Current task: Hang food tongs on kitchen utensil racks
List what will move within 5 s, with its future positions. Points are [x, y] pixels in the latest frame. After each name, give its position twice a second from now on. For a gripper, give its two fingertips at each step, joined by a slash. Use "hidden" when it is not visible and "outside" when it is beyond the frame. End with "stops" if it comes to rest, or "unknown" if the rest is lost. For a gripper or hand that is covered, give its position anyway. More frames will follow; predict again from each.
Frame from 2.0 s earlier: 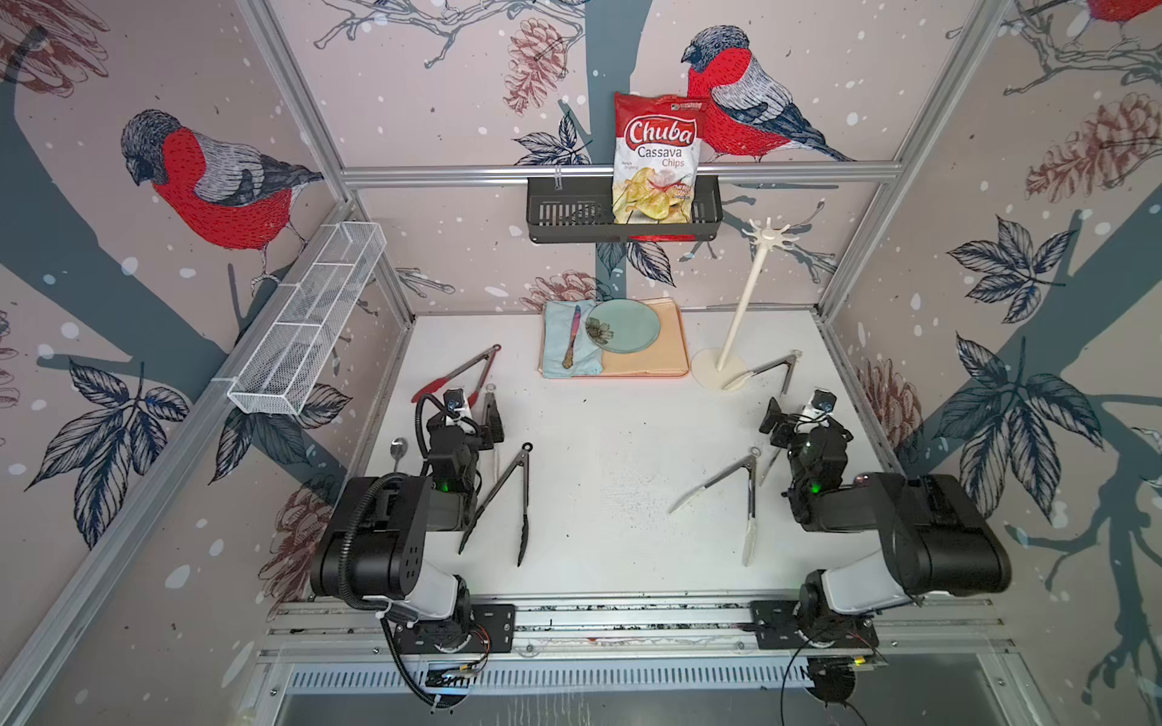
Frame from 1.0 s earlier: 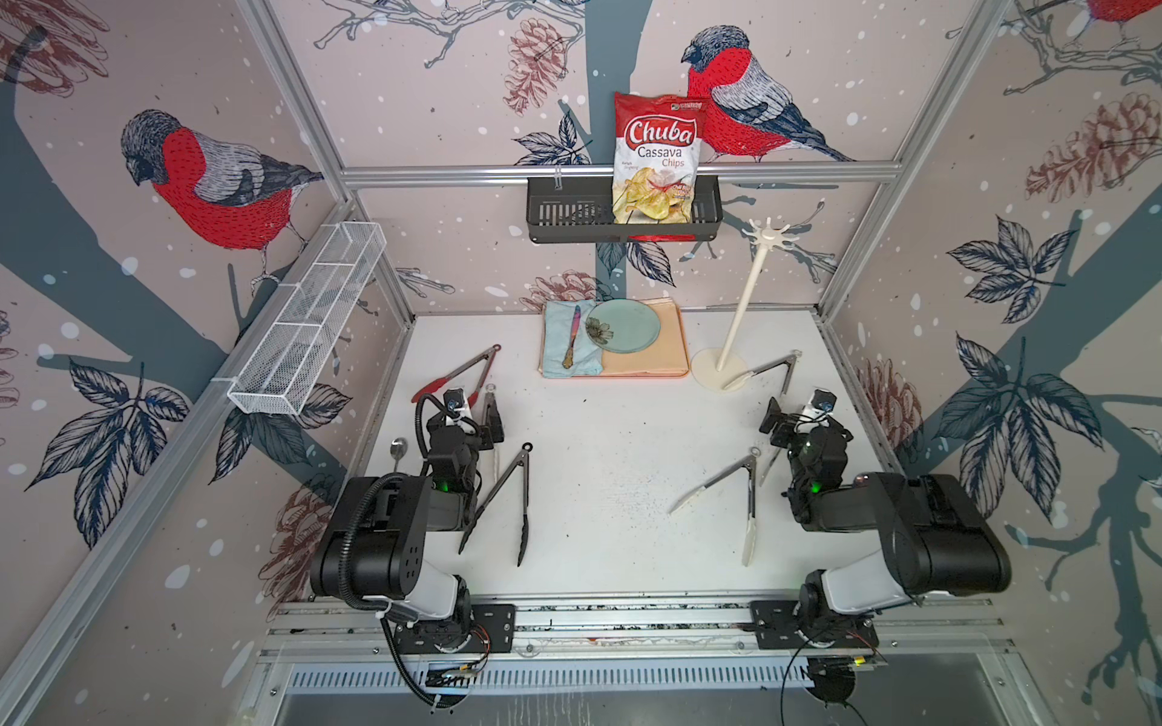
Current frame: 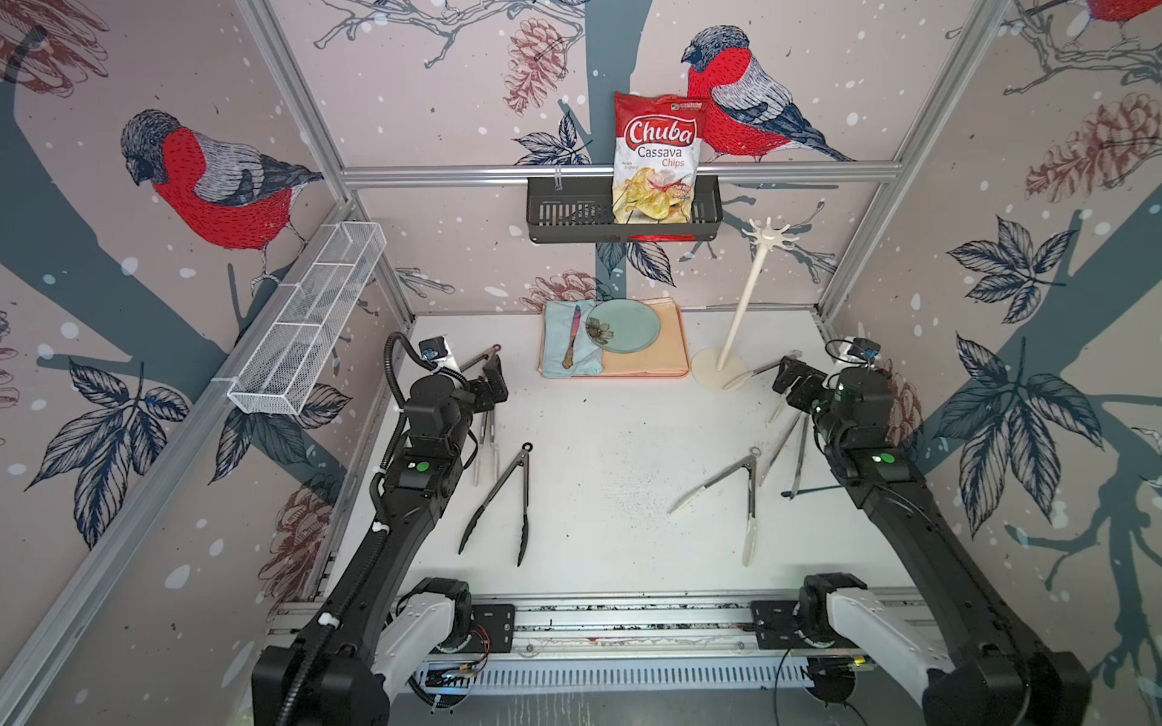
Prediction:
wide-open steel tongs with white tips: [730, 495] [730, 495] [730, 495] [728, 493] [724, 490] [720, 477] [722, 446] [741, 412] [770, 378] [775, 341] [758, 312]
robot's left gripper: [449, 369]/[496, 359] [504, 413]/[547, 409] [506, 427]/[549, 423] [506, 431]/[548, 427] [505, 435]/[548, 431] [505, 436]/[548, 433] [504, 439]/[547, 435] [508, 434]/[550, 431] [515, 432]/[556, 432] [519, 430]/[560, 428] [529, 421]/[569, 423]
robot's right gripper: [784, 359]/[828, 379] [751, 462]/[773, 474] [743, 481]/[758, 490] [743, 489]/[756, 496] [745, 490]/[748, 492] [733, 470]/[737, 471] [737, 436]/[741, 437] [763, 404]/[768, 405] [791, 375]/[796, 375] [788, 335]/[793, 335] [777, 302]/[781, 302]

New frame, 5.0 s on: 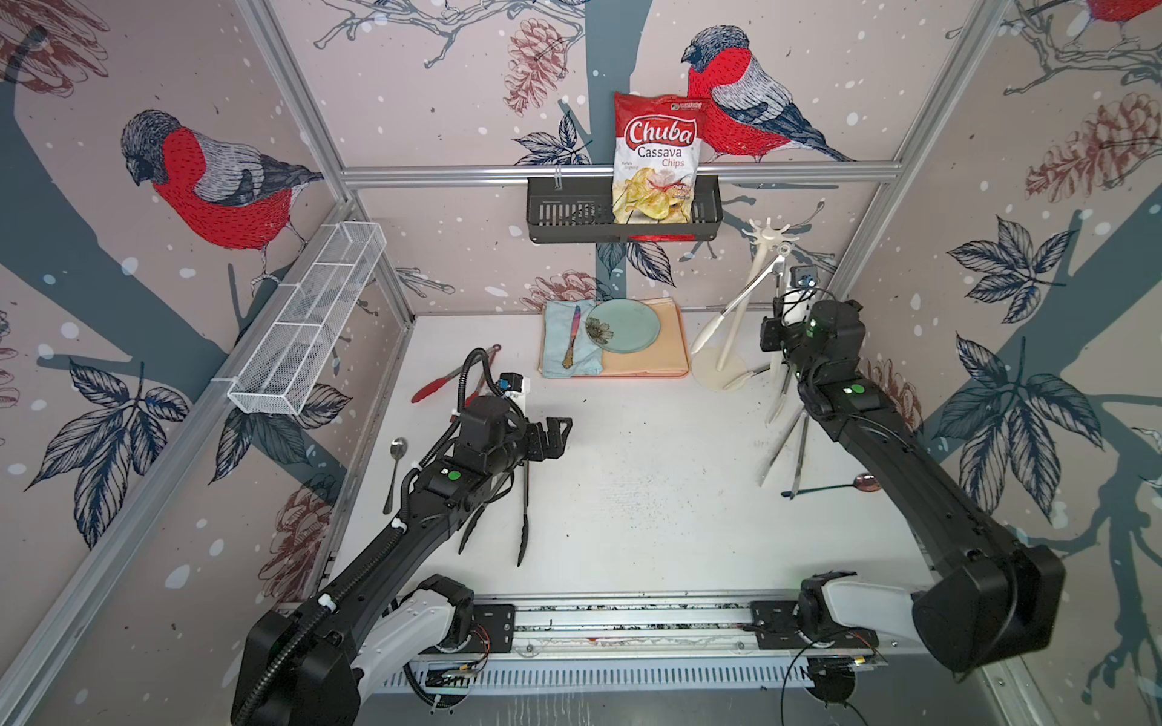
steel tongs with black tips: [507, 505] [507, 505] [507, 505] [507, 505] [507, 505] [507, 505] [507, 505] [507, 505] [507, 505] [515, 497] [537, 478]
robot's left gripper: [529, 421]/[570, 422] [530, 422]/[570, 424] [527, 423]/[568, 424] [527, 423]/[567, 424] [525, 423]/[566, 423] [525, 419]/[566, 421] [500, 425]/[541, 423] [500, 463]/[530, 461] [500, 471]/[518, 470] [506, 474]/[514, 474] [524, 462]/[528, 462]
robot's right gripper: [776, 301]/[781, 300] [764, 299]/[769, 299] [767, 296]/[772, 296] [764, 296]/[768, 296] [759, 302]/[775, 300] [747, 304]/[794, 300] [755, 319]/[804, 318] [751, 341]/[796, 341] [750, 347]/[795, 346] [748, 353]/[791, 353] [741, 357]/[784, 357]

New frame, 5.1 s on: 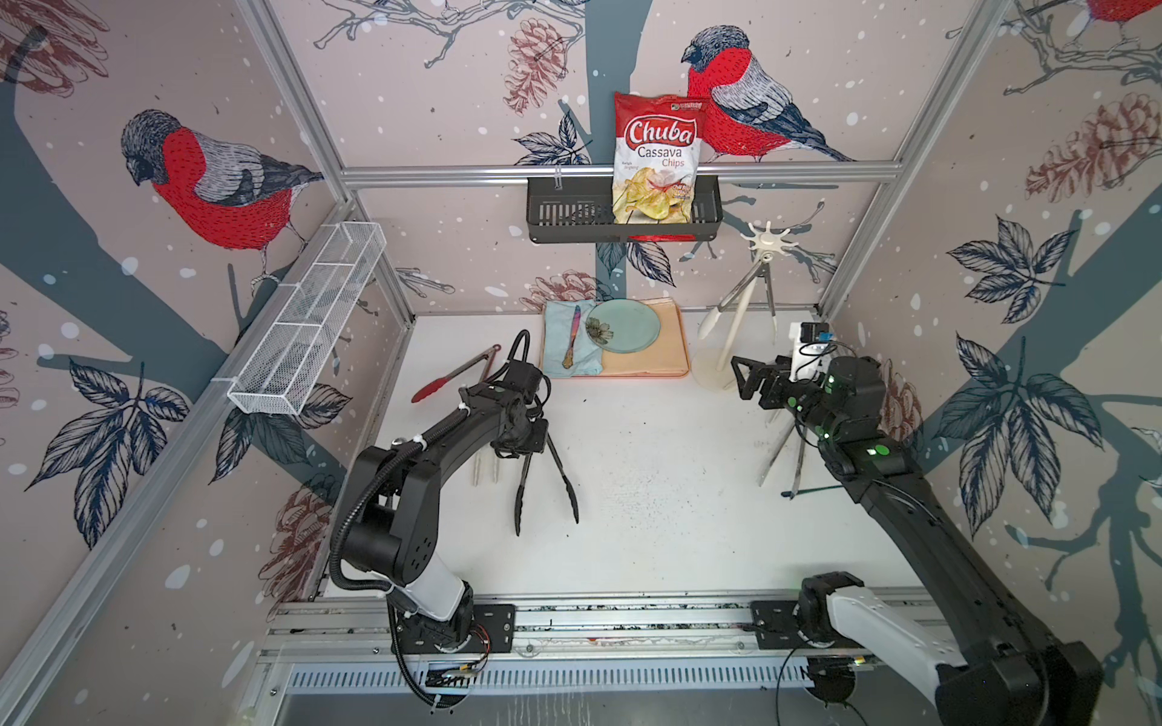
steel tongs with black tips: [541, 474] [579, 423] [608, 394] [628, 389] [631, 391] [634, 392] [636, 394] stops
robot's left gripper: [530, 448]/[534, 448] [566, 394]/[570, 395] [593, 366]/[596, 367] [617, 362]/[620, 363] [619, 363]/[623, 364] [622, 363]/[628, 364] [621, 357]/[636, 363] [616, 362]/[644, 372] [615, 398]/[635, 405] [624, 397]/[636, 401] [625, 395]/[628, 396]
robot's right gripper: [734, 359]/[776, 358] [691, 376]/[718, 372] [664, 383]/[688, 375] [649, 382]/[675, 372] [642, 385]/[665, 375] [643, 386]/[658, 378] [649, 382]/[653, 380] [657, 385]/[667, 382] [681, 395]/[709, 399] [696, 412]/[724, 417] [695, 412]/[723, 418]

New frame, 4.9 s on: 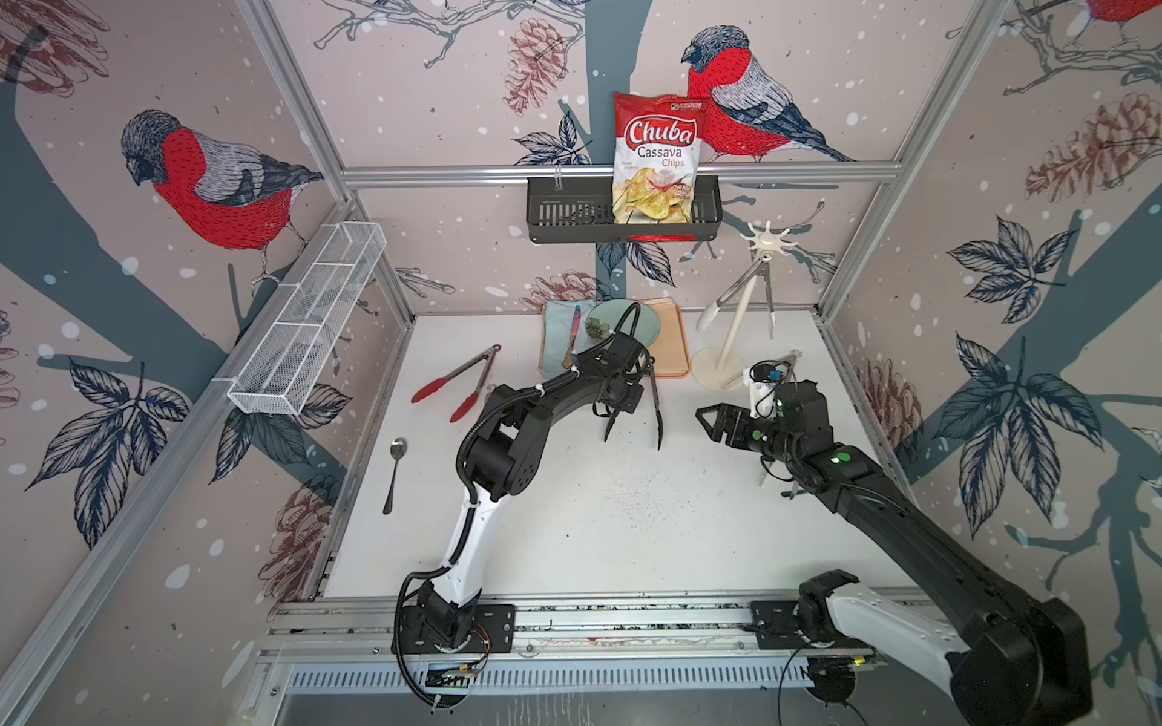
steel tongs with black tips: [641, 401] [650, 389] [659, 381] [665, 380] [668, 378] [679, 367] [701, 330] [716, 314] [720, 313] [718, 309] [719, 301]
robot's left gripper: [626, 399]/[629, 400] [634, 380]/[637, 382] [637, 376]/[640, 377] [642, 377]/[646, 378] [647, 377]/[651, 379] [629, 346]/[676, 371] [587, 351]/[635, 369] [565, 373]/[612, 386] stops
robot's right gripper: [697, 413]/[725, 419] [674, 394]/[699, 397] [668, 390]/[691, 389] [675, 385]/[689, 383] [678, 383]/[680, 382] [687, 369]/[691, 368] [710, 327]/[716, 326] [729, 314]/[735, 314] [727, 317]/[732, 317] [726, 311]/[730, 311] [729, 303]/[734, 303]

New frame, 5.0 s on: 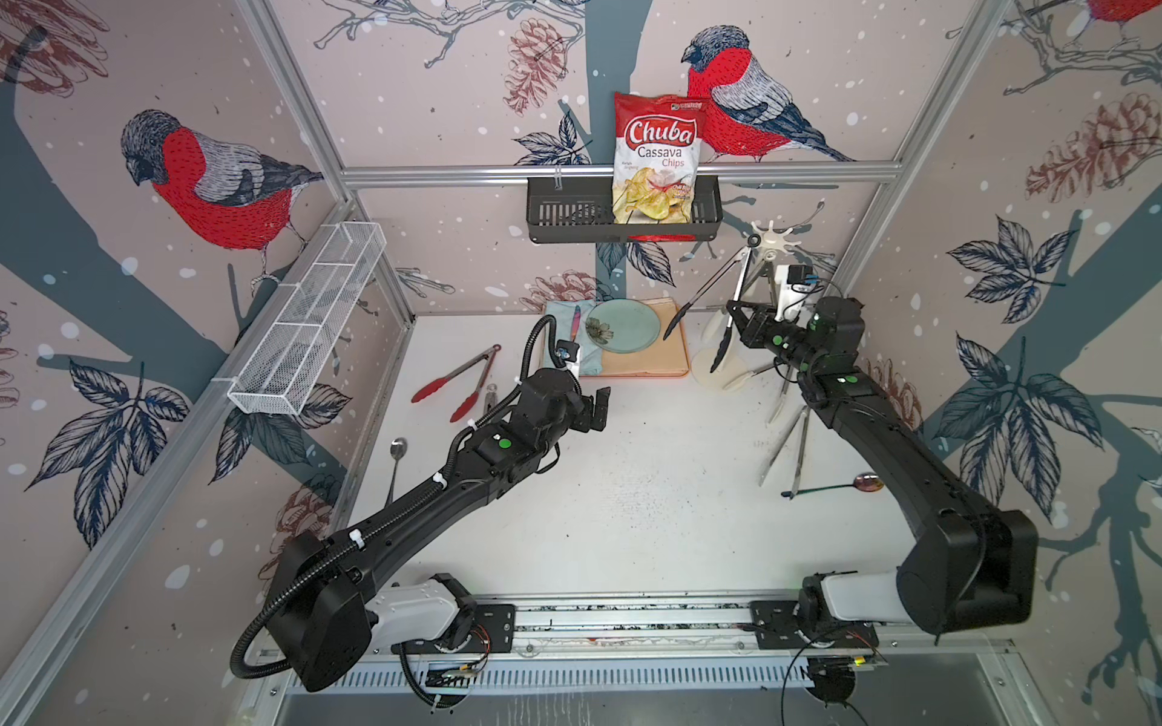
narrow steel tongs with cream tips: [487, 436] [487, 436] [487, 436] [487, 436] [487, 436] [487, 436] [487, 436] [487, 435] [490, 429] [511, 402] [557, 381]
robot's left gripper: [560, 379]/[607, 390] [560, 379]/[607, 391] [560, 380]/[607, 393] [552, 378]/[599, 387] [514, 391]/[560, 388] [472, 432]/[500, 421] [468, 438]/[487, 431] [469, 434]/[485, 430] [478, 430]/[480, 429] [503, 397]/[505, 396] [551, 375]/[553, 375]
robot's right gripper: [729, 303]/[734, 303] [726, 308]/[730, 309] [727, 308]/[731, 309] [724, 307]/[740, 311] [722, 318]/[753, 322] [703, 350]/[730, 349] [689, 364]/[716, 363] [687, 368]/[714, 367] [687, 370]/[714, 370] [661, 376]/[687, 375] [633, 371]/[656, 370]

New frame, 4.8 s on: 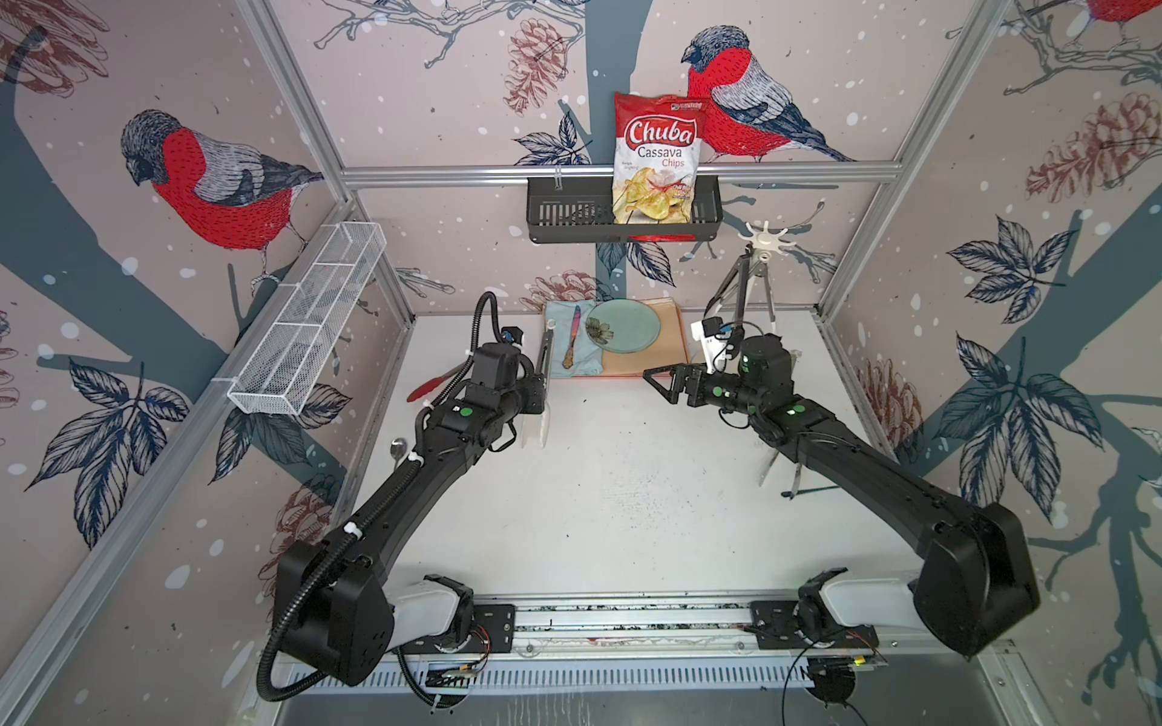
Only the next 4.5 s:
narrow steel tongs with cream tips: [541, 385] [580, 376] [598, 374] [605, 376] [609, 376] [618, 370] [646, 356] [674, 341] [687, 325] [694, 311]
robot's left gripper: [532, 381]/[534, 381] [570, 371]/[572, 372] [588, 375]/[590, 376] [594, 376]/[596, 377] [599, 378]/[601, 379] [599, 376]/[605, 377] [570, 363]/[620, 372] [559, 368]/[609, 373] [542, 370]/[591, 374] [538, 375]/[587, 379]
robot's right gripper: [645, 374]/[669, 372] [614, 373]/[636, 371] [607, 362]/[630, 360] [604, 357]/[622, 355] [607, 351]/[613, 351] [609, 347]/[613, 347] [644, 333]/[650, 332] [687, 311]/[694, 311] [690, 300]/[697, 301] [688, 288]/[696, 290]

